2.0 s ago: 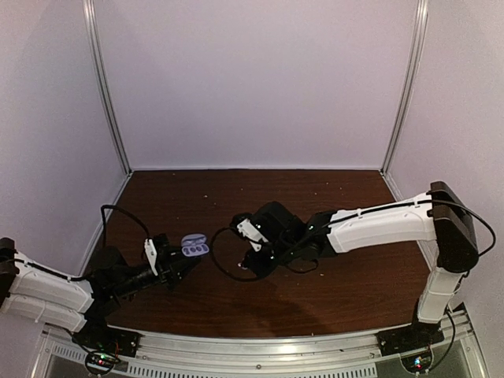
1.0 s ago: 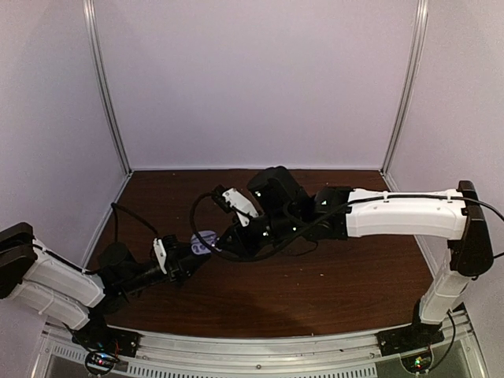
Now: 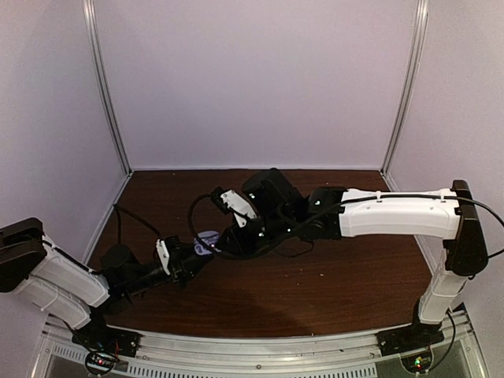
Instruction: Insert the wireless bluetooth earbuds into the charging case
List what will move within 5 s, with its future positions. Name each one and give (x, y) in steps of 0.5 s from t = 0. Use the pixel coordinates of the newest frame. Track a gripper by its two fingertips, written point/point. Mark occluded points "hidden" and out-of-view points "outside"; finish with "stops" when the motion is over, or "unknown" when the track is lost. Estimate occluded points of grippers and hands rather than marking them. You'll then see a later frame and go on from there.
purple charging case: (207, 243) (207, 241) (207, 241) (208, 241) (208, 240) (209, 240) (210, 237) (217, 243) (218, 248) stops
purple earbud: (216, 246) (215, 244) (215, 244) (216, 244) (216, 243) (217, 242) (219, 240) (225, 247) (226, 253) stops
robot's left gripper: (208, 245)/(212, 255) (208, 243)/(213, 253) (208, 243)/(213, 253) (209, 243)/(214, 253) (209, 242)/(214, 252) (210, 242)/(214, 252) (213, 240)/(216, 251) (221, 247)/(221, 258) (222, 252)/(221, 263) stops
robot's right gripper: (218, 247)/(222, 244) (216, 245)/(223, 241) (217, 243)/(225, 238) (217, 242)/(226, 237) (214, 235)/(225, 229) (210, 217)/(221, 209) (232, 229)/(239, 214) (247, 252)/(251, 228) (236, 269)/(239, 244) (232, 270)/(234, 247) (228, 272)/(230, 252)

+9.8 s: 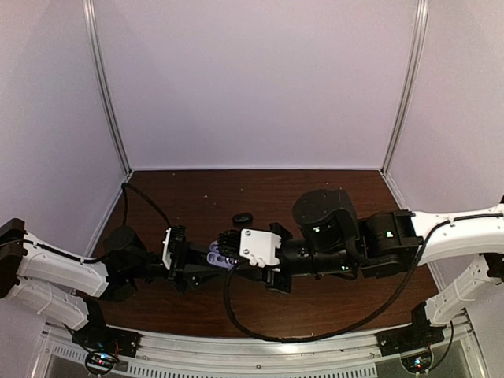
purple charging case: (224, 255) (224, 255) (224, 256) (224, 256) (224, 256) (224, 259) (224, 262) stops
purple earbud: (231, 261) hidden hidden hidden hidden (230, 265) (231, 268) (231, 272) hidden hidden hidden
robot's left gripper: (227, 259)/(226, 270) (227, 259)/(226, 270) (228, 260)/(227, 271) (228, 260)/(227, 272) (228, 260)/(227, 272) (227, 265)/(226, 277) (228, 268)/(227, 281) (228, 270)/(227, 282) (227, 272)/(226, 283) (225, 269)/(224, 280) (225, 268)/(225, 280)
robot's right gripper: (230, 272)/(232, 254) (228, 275)/(229, 260) (229, 270)/(230, 262) (232, 265)/(233, 260) (233, 263)/(233, 262) (234, 264)/(234, 264) (236, 266)/(236, 266) (235, 269)/(235, 269) (235, 270)/(235, 270) (231, 269)/(232, 266) (231, 272)/(232, 263)

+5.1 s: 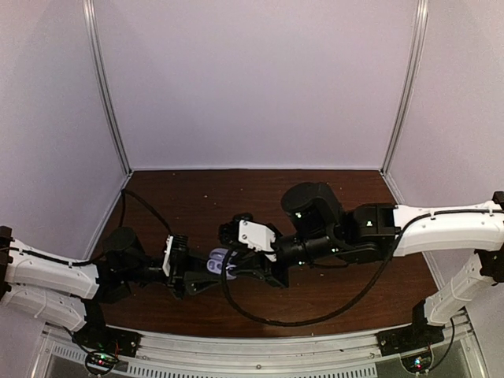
purple charging case: (223, 264) (225, 263) (228, 263) (229, 265) (228, 262) (228, 262) (228, 264) (227, 265) (228, 267) (225, 254) (192, 208)
purple earbud: hidden hidden hidden hidden (233, 265) (234, 267) hidden hidden hidden (233, 258) (199, 210)
robot's left gripper: (226, 267)/(225, 279) (229, 265)/(228, 277) (231, 266)/(230, 278) (232, 267)/(231, 279) (231, 265)/(230, 277) (231, 263)/(230, 276) (230, 268)/(229, 280) (230, 267)/(229, 280) (230, 271)/(229, 283) (227, 256)/(227, 269) (194, 209)/(200, 215)
robot's right gripper: (231, 271)/(232, 262) (232, 269)/(233, 261) (232, 266)/(232, 263) (232, 267)/(232, 265) (233, 267)/(234, 259) (235, 262)/(235, 261) (234, 268)/(234, 268) (234, 268)/(234, 268) (234, 273)/(234, 272) (235, 264)/(239, 243) (243, 227)/(264, 189)

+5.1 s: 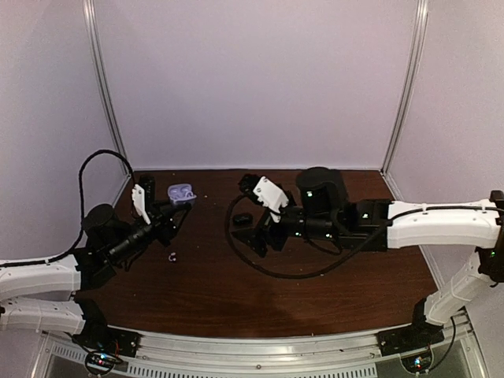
purple charging case: (182, 195) (161, 187) (155, 187) (154, 185) (154, 185) (157, 187) (161, 188) (164, 189) stops
purple earbud: (189, 195) (168, 187) (162, 187) (161, 185) (161, 185) (164, 187) (168, 189) (172, 190) stops
purple earbud: (172, 257) (172, 257) hidden hidden hidden hidden hidden (251, 297) (251, 297) (253, 291) (257, 284)
robot's left gripper: (183, 201)/(189, 205) (159, 193)/(165, 193) (156, 193)/(163, 193) (154, 191)/(161, 191) (154, 191)/(161, 191) (158, 193)/(165, 193) (167, 196)/(173, 197) stops
robot's right gripper: (233, 235)/(253, 202) (185, 260)/(200, 240) (170, 267)/(183, 251) (171, 258)/(181, 248) (185, 254)/(188, 251) (230, 280)/(232, 277) (246, 301)/(249, 290) (249, 282)/(255, 270) (246, 311)/(249, 305) (253, 299)/(257, 294) (265, 290)/(271, 282)

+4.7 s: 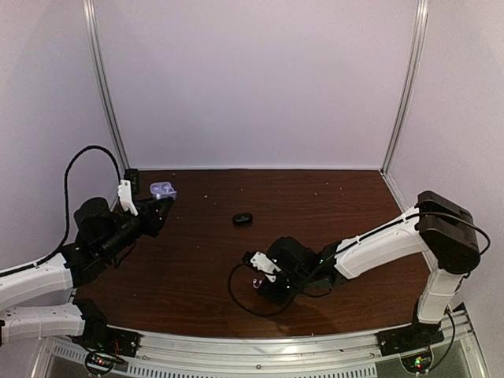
purple charging case: (163, 191) (164, 192) (164, 191) (163, 190) (163, 190) (167, 193) (175, 201) (187, 211) (191, 217) stops
purple earbud: (170, 192) (171, 193) (171, 192) (170, 191) (170, 191) (174, 194) (182, 202) (194, 213) (198, 218) stops
robot's left gripper: (164, 198)/(171, 199) (164, 198)/(171, 199) (164, 198)/(171, 199) (164, 196)/(171, 198) (164, 197)/(171, 198) (164, 197)/(171, 198) (177, 208)/(182, 211) (188, 217)/(193, 223) (191, 223)/(196, 229) stops
robot's right gripper: (259, 292)/(263, 287) (269, 288)/(275, 277) (260, 294)/(265, 280) (257, 293)/(262, 277) (252, 289)/(256, 278) (254, 282)/(256, 276) (257, 285)/(259, 280) (260, 283)/(263, 278) (261, 280)/(265, 271) (263, 286)/(266, 279) (261, 284)/(263, 279)

